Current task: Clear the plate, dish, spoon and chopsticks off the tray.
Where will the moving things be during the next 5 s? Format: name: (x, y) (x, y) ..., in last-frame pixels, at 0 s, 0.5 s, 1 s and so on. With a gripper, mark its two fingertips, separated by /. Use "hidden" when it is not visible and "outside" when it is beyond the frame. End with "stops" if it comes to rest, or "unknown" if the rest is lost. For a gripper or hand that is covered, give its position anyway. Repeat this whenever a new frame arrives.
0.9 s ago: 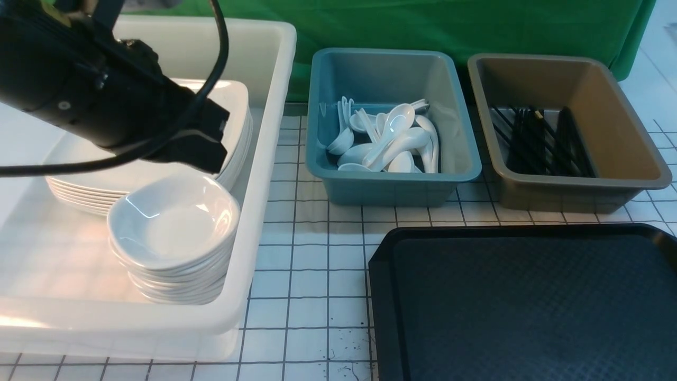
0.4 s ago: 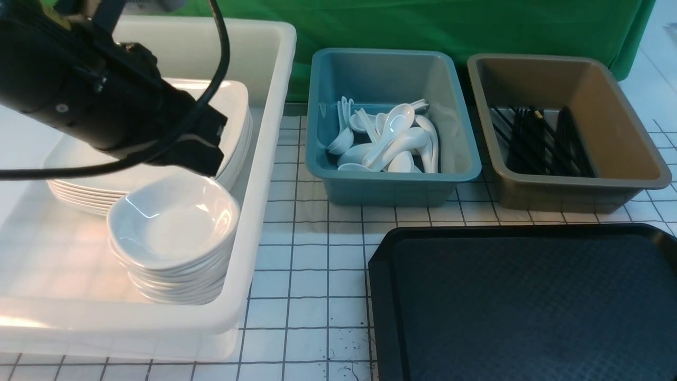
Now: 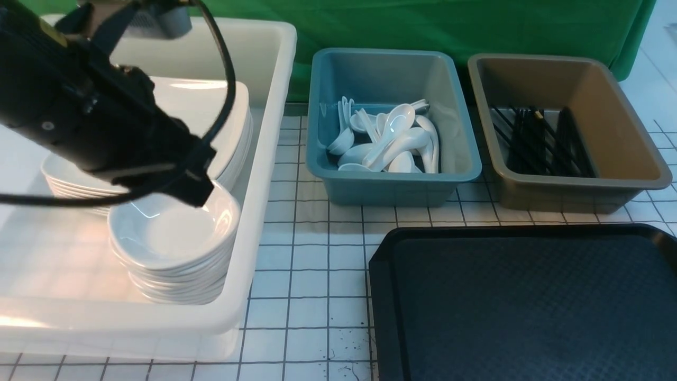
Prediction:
robot's left gripper: (202, 186)/(203, 186) (130, 270)/(131, 270) (74, 229)/(75, 229) (44, 223)/(44, 223) outside outside/(0, 332) (6, 337)/(7, 337) stops

